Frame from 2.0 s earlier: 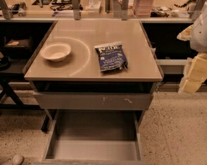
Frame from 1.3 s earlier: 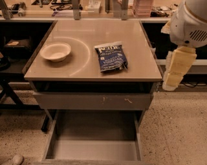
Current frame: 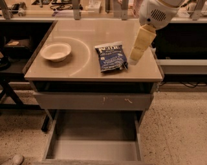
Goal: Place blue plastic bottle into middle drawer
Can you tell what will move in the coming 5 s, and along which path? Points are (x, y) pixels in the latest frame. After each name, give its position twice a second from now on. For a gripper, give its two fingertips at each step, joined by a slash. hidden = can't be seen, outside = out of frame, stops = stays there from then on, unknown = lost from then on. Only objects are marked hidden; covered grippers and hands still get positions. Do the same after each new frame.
robot gripper with yellow fingers: (132, 63)/(141, 22) (130, 63)/(140, 22) (117, 64)/(128, 26) (109, 62)/(120, 28) (106, 63)/(117, 30) (103, 62)/(114, 32) (101, 62)/(111, 34) (103, 64)/(112, 37) (104, 67)/(113, 40) (104, 68)/(112, 44) (104, 69)/(112, 46)

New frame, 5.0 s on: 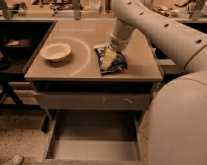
blue potato chip bag: (111, 58) (111, 58) (111, 57) (114, 57) (117, 57) (126, 62) (128, 65) (130, 80) (130, 93) (127, 108) (118, 127)
robot gripper with yellow fingers: (104, 69)/(112, 46) (105, 68)/(110, 53) (106, 66)/(108, 60) (109, 65)/(112, 59) (113, 65)/(115, 59) (122, 71)/(124, 65) (124, 74)/(126, 68) (125, 91)/(127, 84) (125, 104)/(127, 97) (122, 118)/(124, 111) (113, 136)/(115, 130)

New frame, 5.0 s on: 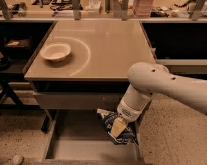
blue potato chip bag: (118, 127) (113, 130) (105, 134) (99, 134) (98, 134) (97, 135) (96, 134) stops
robot gripper with yellow fingers: (113, 136)/(115, 130) (109, 139)/(110, 133) (101, 143)/(103, 137) (96, 143)/(97, 136) (94, 143)/(95, 137) (92, 143)/(93, 137) (92, 141)/(93, 136) (90, 142)/(91, 136) (90, 142)/(91, 137) (90, 141)/(91, 136) (90, 140)/(91, 134)

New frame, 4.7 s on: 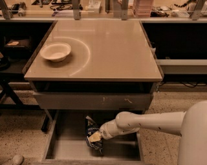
blue potato chip bag: (94, 134) (94, 134) (95, 133) (98, 131) (102, 130) (102, 129) stops
robot gripper with yellow fingers: (90, 140)/(91, 135) (90, 140)/(91, 134) (90, 140)/(91, 133) (88, 142)/(93, 128) (85, 144)/(95, 123) (87, 145)/(96, 124) (91, 142)/(100, 126) (96, 138)/(105, 127) (99, 136)/(109, 130) (118, 143)/(128, 143) (147, 157)/(157, 162)

